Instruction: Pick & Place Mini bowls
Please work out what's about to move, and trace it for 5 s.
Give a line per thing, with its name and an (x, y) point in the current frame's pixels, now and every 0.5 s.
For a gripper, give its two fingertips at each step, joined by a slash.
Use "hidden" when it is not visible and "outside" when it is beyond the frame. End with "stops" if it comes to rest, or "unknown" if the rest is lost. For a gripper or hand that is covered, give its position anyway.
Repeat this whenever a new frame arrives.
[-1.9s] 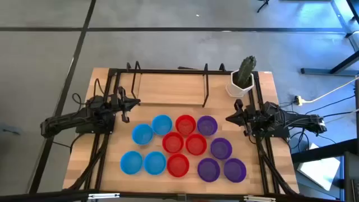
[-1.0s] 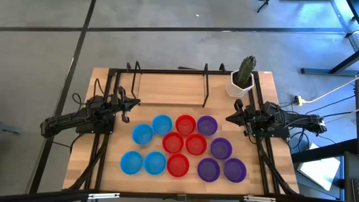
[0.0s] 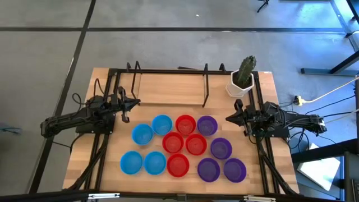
robot's right gripper: (227, 120)/(227, 119) (227, 120)/(227, 119) (227, 120)/(227, 119) (227, 120)/(227, 119) (227, 120)/(227, 119) (227, 120)/(227, 119) (227, 120)/(227, 119) (227, 120)/(227, 119) (227, 119)/(226, 118) (227, 112)/(227, 111) (227, 111)/(227, 110)

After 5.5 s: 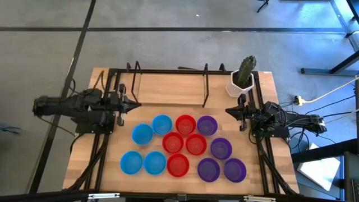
blue mini bowl: (142, 134) (142, 134) (142, 134) (142, 134) (142, 134) (142, 134) (143, 134) (145, 133) (147, 132) (148, 131) (151, 113)
robot's left gripper: (142, 104)/(142, 105) (144, 110)/(144, 110) (137, 129)/(137, 130) (141, 121)/(142, 127) (145, 121)/(144, 129) (144, 122)/(144, 129) (143, 122)/(142, 128) (142, 125)/(142, 126) (145, 121)/(145, 121) (146, 120)/(146, 120) (147, 106)/(147, 106)

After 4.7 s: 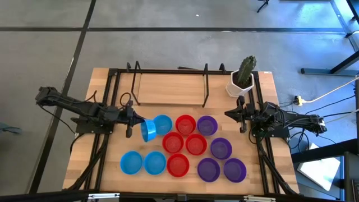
blue mini bowl: (148, 130) (153, 101) (161, 76) (157, 81) (154, 85) (154, 85) (155, 85) stops
robot's left gripper: (147, 120)/(147, 120) (147, 89)/(147, 90) (154, 68)/(154, 68) (151, 72)/(151, 72) (148, 80)/(148, 80) (148, 80)/(148, 80) (149, 77)/(149, 77) (147, 76)/(147, 76) (146, 75)/(148, 77) (146, 74)/(149, 79) (148, 73)/(149, 78)

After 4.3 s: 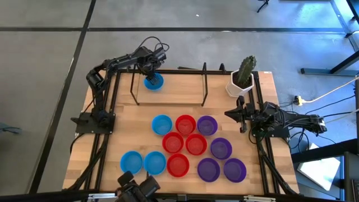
robot's left gripper: (145, 74)/(148, 78) (148, 75)/(149, 80) (153, 77)/(154, 83) (154, 84)/(153, 89) (151, 87)/(151, 92) (150, 87)/(150, 87) (151, 88)/(151, 89) (151, 83)/(151, 87) (153, 96)/(152, 101) (149, 117)/(149, 117) (144, 118)/(144, 118)

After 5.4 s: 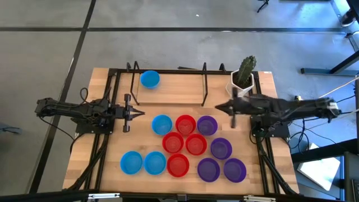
robot's right gripper: (211, 108)/(211, 108) (184, 125)/(183, 122) (184, 130)/(183, 126) (182, 119)/(182, 116) (184, 119)/(184, 115) (186, 118)/(186, 115) (183, 118)/(183, 114) (183, 116)/(182, 112) (184, 117)/(183, 114) (178, 115)/(178, 111) (178, 114)/(177, 111)

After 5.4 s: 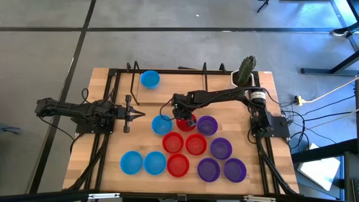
red mini bowl: (186, 122) (184, 121) (182, 119) (178, 114) (172, 93) stops
robot's right gripper: (179, 116)/(178, 112) (179, 115)/(179, 113) (177, 110)/(177, 110) (171, 98)/(171, 98) (173, 82)/(173, 82) (173, 82)/(173, 82) (174, 83)/(174, 81) (174, 73)/(175, 69) (207, 91)/(207, 88) (226, 137)/(226, 136) (237, 155)/(237, 154)

